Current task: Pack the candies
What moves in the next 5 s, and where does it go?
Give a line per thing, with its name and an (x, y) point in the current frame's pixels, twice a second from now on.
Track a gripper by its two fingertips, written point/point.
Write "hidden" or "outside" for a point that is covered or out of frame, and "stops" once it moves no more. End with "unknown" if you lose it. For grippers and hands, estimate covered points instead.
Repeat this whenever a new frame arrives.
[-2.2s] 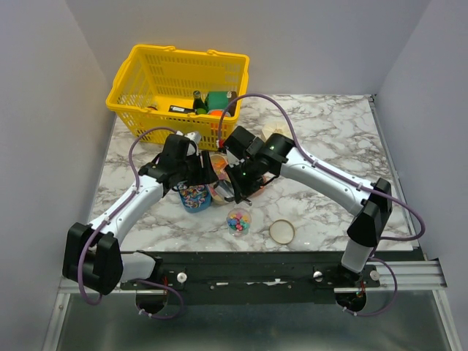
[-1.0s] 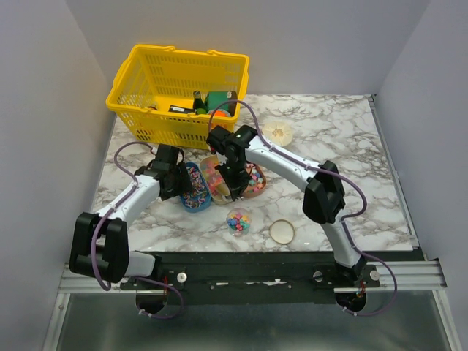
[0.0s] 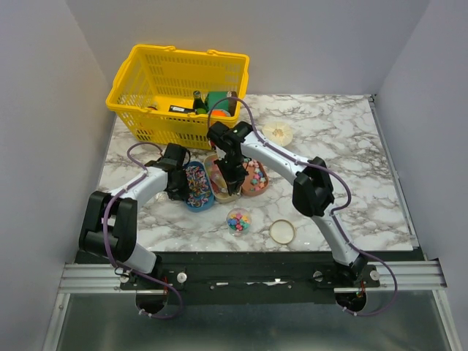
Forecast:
metal scoop: (223, 183) (223, 179) (223, 175) (226, 173) (233, 175) (235, 183) (240, 206) (242, 224) (241, 232) (242, 233) (241, 225)
robot's left gripper: (187, 199)/(187, 199) (188, 199)/(188, 199) (188, 199)/(188, 199) (189, 197)/(189, 197) (189, 190)/(192, 189) (183, 186)/(197, 182) (181, 178)/(201, 175) stops
robot's right gripper: (231, 194)/(233, 193) (229, 190)/(231, 189) (227, 186)/(229, 186) (231, 186)/(233, 186) (238, 188)/(240, 187) (242, 191)/(244, 190) (251, 225)/(253, 224) (255, 249)/(257, 248) (251, 247)/(253, 248) stops

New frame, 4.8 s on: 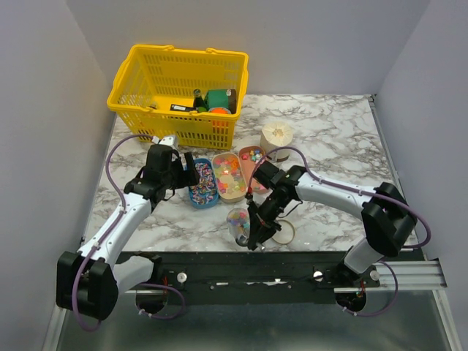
metal scoop: (242, 233) (239, 211) (240, 202) (240, 199) (236, 198) (235, 194) (236, 188) (235, 182) (233, 175) stops
robot's left gripper: (178, 178)/(199, 175) (197, 177)/(216, 177) (216, 183)/(231, 185) (222, 188)/(235, 190) (206, 175)/(227, 177) (178, 180)/(198, 175) (182, 190)/(199, 186) (183, 192)/(198, 189) stops
robot's right gripper: (249, 248)/(251, 249) (246, 230)/(248, 230) (249, 220)/(251, 219) (250, 206)/(252, 205) (245, 205)/(247, 204) (243, 193)/(245, 192) (243, 193)/(245, 193) (240, 189)/(242, 189) (238, 184)/(240, 183) (238, 184)/(240, 184) (244, 190)/(246, 189)

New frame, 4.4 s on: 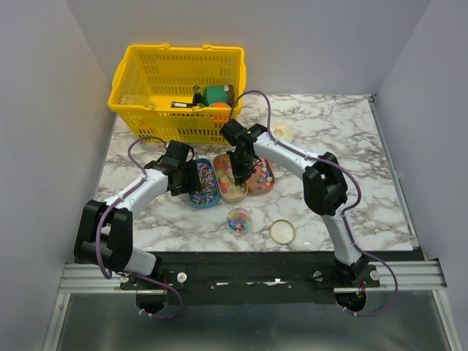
metal scoop: (233, 174) (236, 176) (239, 177) (241, 186) (243, 199) (245, 212) (247, 225) (247, 233) (246, 236) (243, 232) (229, 212)
robot's left gripper: (185, 193)/(200, 189) (185, 193)/(200, 189) (185, 192)/(199, 189) (185, 188)/(200, 185) (186, 185)/(200, 182) (183, 182)/(198, 178) (183, 181)/(198, 177) (182, 181)/(198, 177) (181, 180)/(197, 177) (181, 180)/(197, 177) (187, 176)/(205, 173)
robot's right gripper: (238, 184)/(240, 184) (243, 189)/(245, 188) (245, 191)/(247, 190) (244, 186)/(246, 185) (249, 190)/(251, 189) (254, 222)/(256, 221) (260, 242)/(262, 242) (257, 250)/(259, 249) (254, 246)/(256, 247) (251, 245)/(253, 246) (241, 221)/(243, 221)

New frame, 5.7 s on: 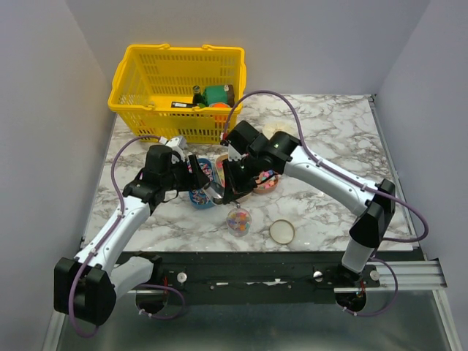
metal scoop: (216, 194) (206, 195) (207, 196) (207, 196) (205, 195) (204, 194) (202, 191) (200, 186) (198, 182) (198, 179) (198, 175)
robot's left gripper: (194, 181)/(209, 179) (193, 181)/(208, 179) (173, 174)/(192, 168) (179, 188)/(190, 185) (187, 192)/(190, 191) (190, 192)/(190, 192) (190, 192)/(190, 192) (190, 191)/(190, 191) (190, 188)/(190, 188) stops
robot's right gripper: (224, 203)/(226, 202) (215, 196)/(217, 196) (216, 200)/(218, 200) (216, 203)/(218, 202) (214, 202)/(216, 201) (213, 201)/(215, 200) (211, 201)/(213, 200) (207, 198)/(209, 198) (205, 193)/(207, 193) (206, 192)/(207, 192) (210, 189)/(211, 189)

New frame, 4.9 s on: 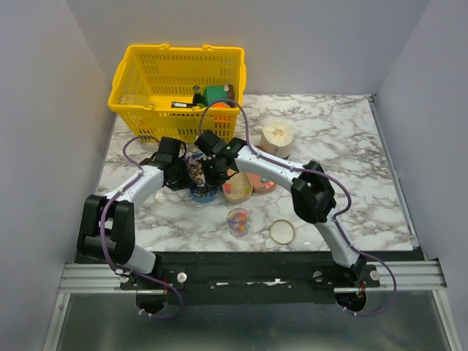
metal scoop: (198, 175) (199, 175) (204, 177) (203, 175) (204, 177) (207, 179) (211, 181) (211, 181) (212, 177) (223, 167) (247, 196)
blue candy tray: (202, 178) (203, 178) (204, 178) (204, 178) (204, 178) (205, 178) (208, 181) stops
robot's left gripper: (191, 187)/(191, 187) (192, 186)/(192, 186) (192, 187)/(193, 187) (192, 187)/(193, 187) (193, 188)/(193, 188) (194, 188)/(194, 188) (197, 192)/(197, 192) (198, 192)/(198, 192) (197, 190)/(202, 189) (190, 180)/(204, 176) (177, 185)/(198, 180)
robot's right gripper: (209, 190)/(211, 189) (211, 190)/(213, 190) (217, 189)/(218, 188) (213, 186)/(215, 185) (214, 192)/(216, 191) (213, 195)/(215, 194) (217, 197)/(219, 197) (218, 197)/(220, 196) (224, 191)/(225, 191) (230, 184)/(232, 183) (262, 215)/(263, 214)

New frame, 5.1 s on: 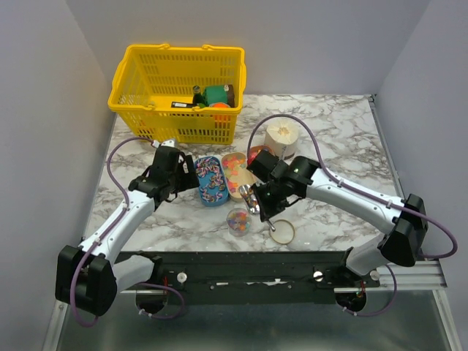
metal scoop: (251, 200) (247, 211) (242, 222) (240, 231) (241, 233) (242, 229) (239, 225) (229, 199) (221, 197) (222, 199) (222, 202)
robot's left gripper: (176, 185)/(197, 180) (173, 184)/(196, 178) (172, 184)/(195, 178) (172, 184)/(195, 178) (172, 184)/(195, 178) (171, 183)/(194, 178) (171, 183)/(194, 178) (185, 173)/(207, 170) (198, 175)/(217, 173) (200, 181)/(218, 181) (184, 180)/(205, 177)
robot's right gripper: (262, 220)/(264, 219) (257, 246)/(259, 246) (251, 250)/(253, 250) (248, 247)/(250, 247) (248, 245)/(249, 246) (246, 238)/(248, 240) (244, 234)/(245, 235) (236, 216)/(238, 217) (230, 212)/(232, 212) (227, 200)/(228, 200) (230, 203)/(231, 203)

